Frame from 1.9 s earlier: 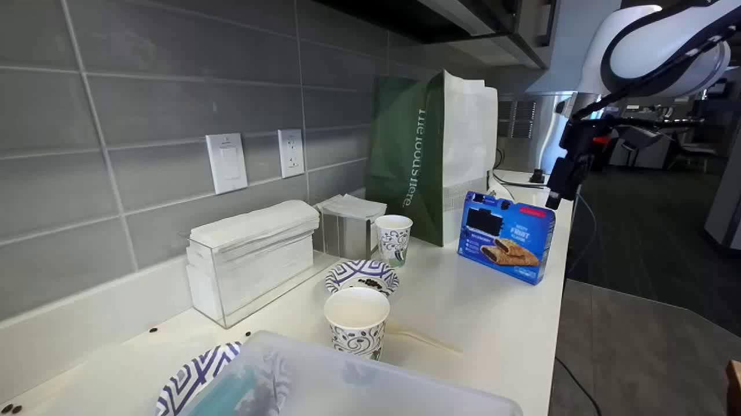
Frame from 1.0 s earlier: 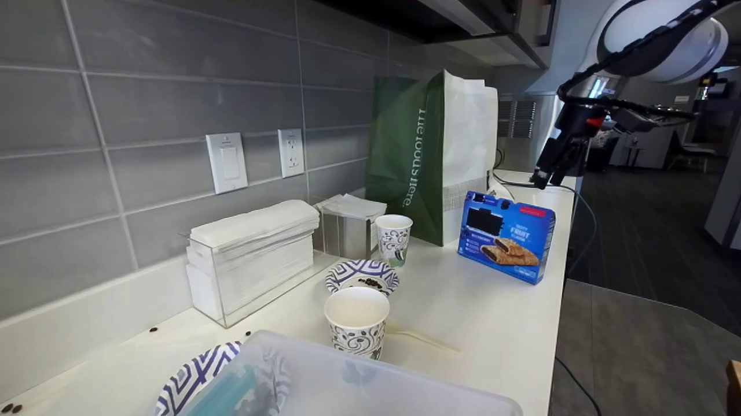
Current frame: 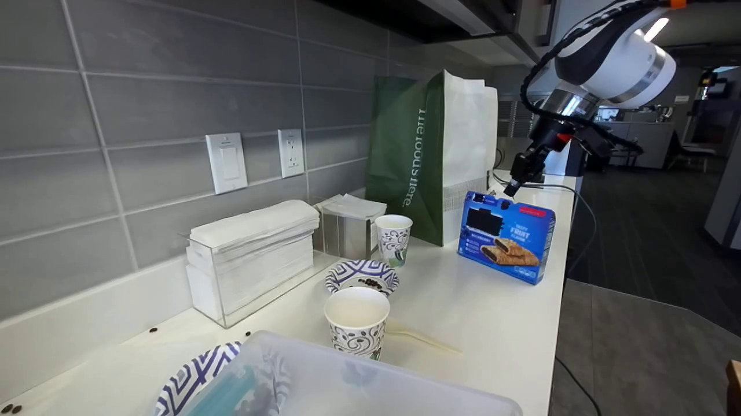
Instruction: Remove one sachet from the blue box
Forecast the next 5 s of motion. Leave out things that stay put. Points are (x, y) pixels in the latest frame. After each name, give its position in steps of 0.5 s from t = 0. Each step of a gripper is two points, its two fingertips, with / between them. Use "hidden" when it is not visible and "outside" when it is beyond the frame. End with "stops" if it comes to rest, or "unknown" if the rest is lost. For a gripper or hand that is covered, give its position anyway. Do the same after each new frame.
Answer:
gripper: (508, 196)/(508, 196) (504, 203)/(504, 203) (504, 205)/(504, 205) (505, 208)/(501, 208) (514, 206)/(505, 209) (515, 206)/(505, 212) (512, 207)/(503, 214) (507, 206)/(500, 214) (504, 205)/(500, 214) (501, 205)/(498, 213) (497, 205)/(495, 209)

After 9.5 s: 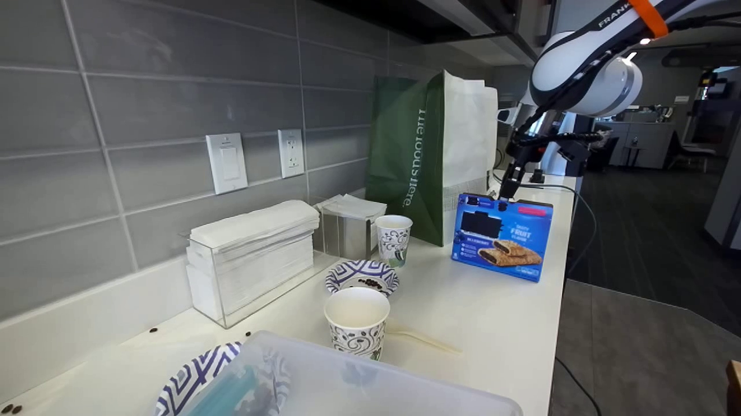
gripper: (499, 210)/(499, 211) (498, 215)/(498, 216) (498, 216)/(498, 217) (499, 218)/(498, 219) (500, 214)/(499, 221) (501, 209)/(499, 219) (499, 210)/(498, 216) (499, 211)/(498, 215) (499, 217)/(498, 220) (499, 224)/(499, 226) (500, 226)/(499, 227)

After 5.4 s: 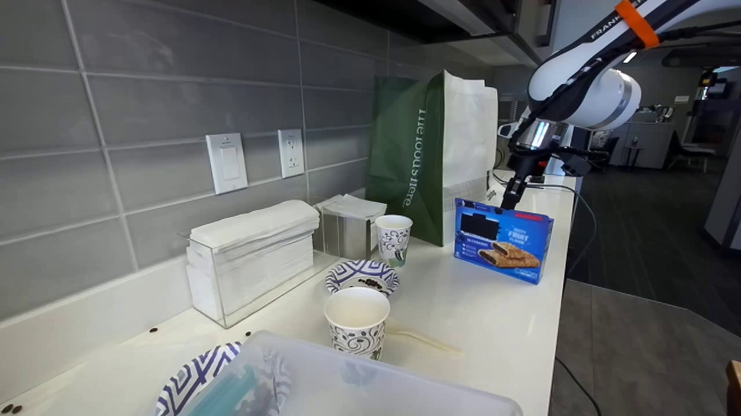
blue fruit bar box: (502, 240) (504, 237) (505, 236) (506, 236) (505, 236) (505, 237) (505, 237) (505, 237) (505, 237) (505, 237) (493, 258)
blue and white sachet: hidden hidden (488, 213) (485, 199) (478, 180) (465, 164) (465, 165) (464, 167) (466, 173) (486, 219) (507, 273)
gripper: (501, 226)/(501, 226) (502, 211)/(502, 211) (498, 195)/(498, 196) (492, 180)/(492, 180) (485, 162)/(484, 162) (476, 146)/(476, 146) (465, 129)/(465, 129) (466, 128)/(467, 128) (484, 150)/(485, 149) (505, 190)/(505, 190) (530, 250)/(530, 250)

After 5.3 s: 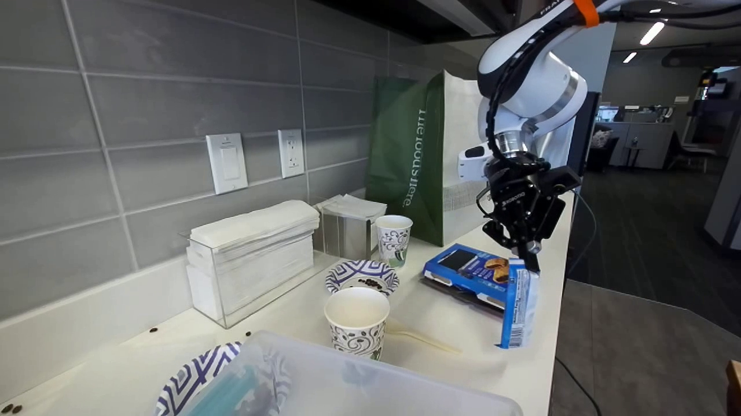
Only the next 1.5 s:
blue and white sachet: (519, 304) (512, 317) (505, 331) (498, 343)
gripper: (532, 272)/(533, 272) (520, 287)/(520, 287) (488, 288)/(501, 290) (454, 241)/(475, 253)

